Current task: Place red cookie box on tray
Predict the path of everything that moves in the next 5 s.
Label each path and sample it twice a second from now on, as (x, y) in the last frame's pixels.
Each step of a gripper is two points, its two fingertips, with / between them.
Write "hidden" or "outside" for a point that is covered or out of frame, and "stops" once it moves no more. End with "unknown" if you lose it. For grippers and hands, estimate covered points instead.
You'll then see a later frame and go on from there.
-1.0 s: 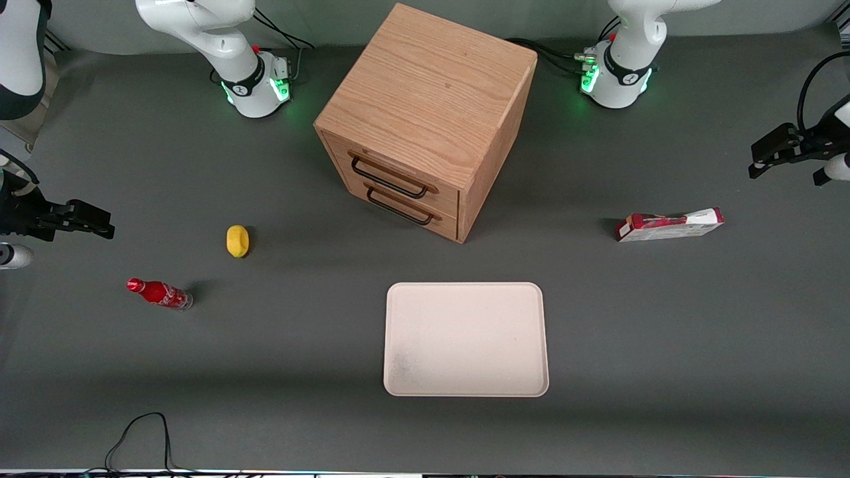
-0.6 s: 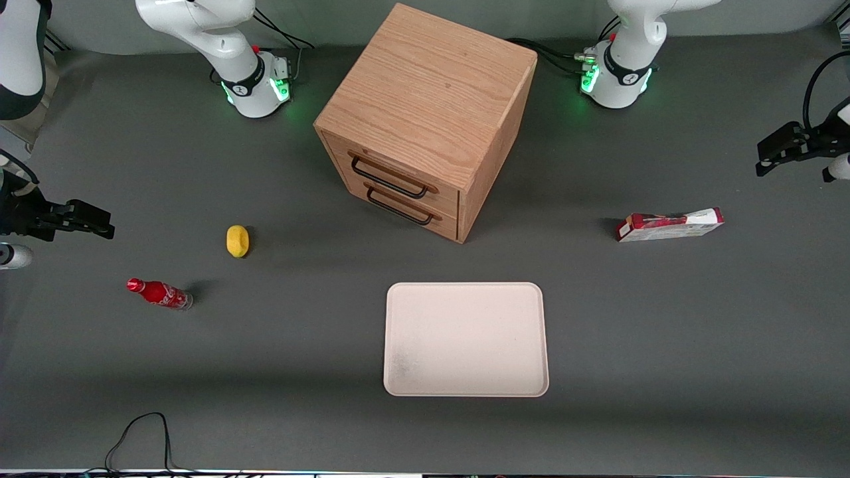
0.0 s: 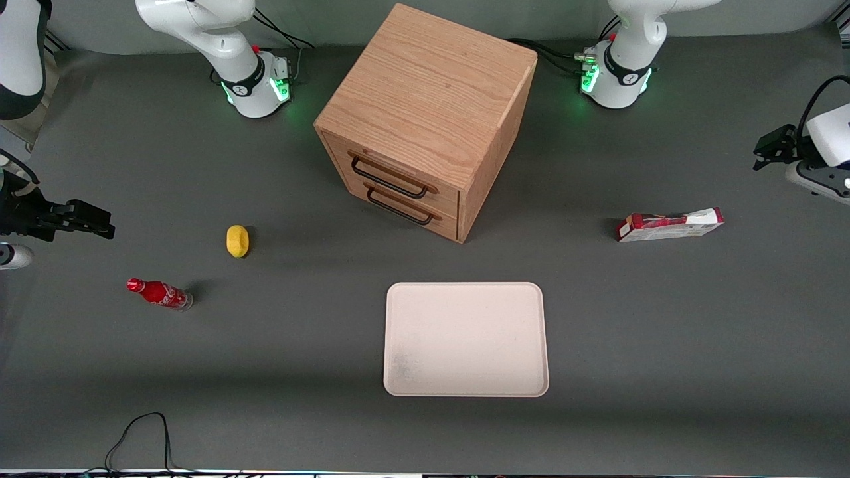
red cookie box: (669, 226) (669, 226) (669, 226) (669, 226) (669, 226) (670, 226) (678, 228) (693, 234) (694, 233) (635, 275) (564, 305)
gripper: (758, 167)/(813, 189) (756, 187)/(790, 224) (716, 193)/(738, 228) (687, 199)/(704, 233) (673, 211)/(687, 244) (672, 216)/(682, 238) (677, 227)/(677, 228) (704, 226)/(705, 227) (708, 227)/(710, 228) (647, 270)/(648, 270) (565, 308)/(567, 308)

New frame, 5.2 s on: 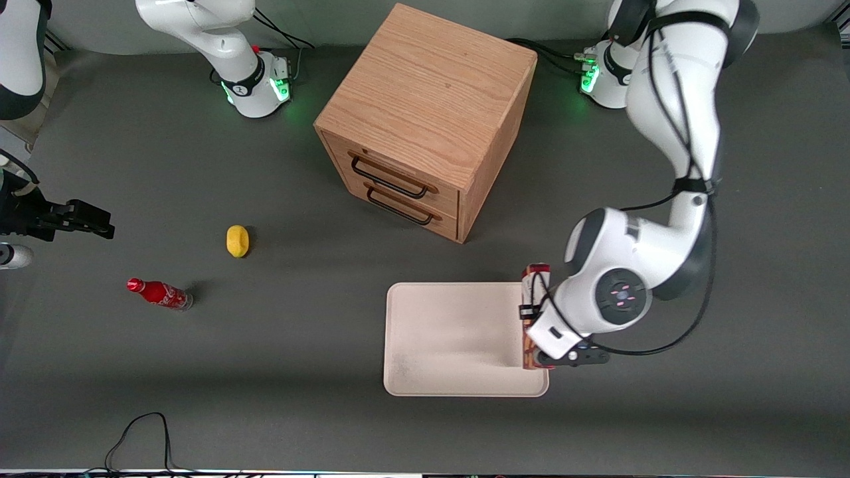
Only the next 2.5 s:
red cookie box: (537, 316) (531, 327) (530, 335) stops
gripper: (539, 315)/(540, 315) (534, 324)/(535, 324) (527, 335)/(535, 334) (519, 336)/(558, 335) (619, 277)/(664, 268) (704, 206)/(755, 203)

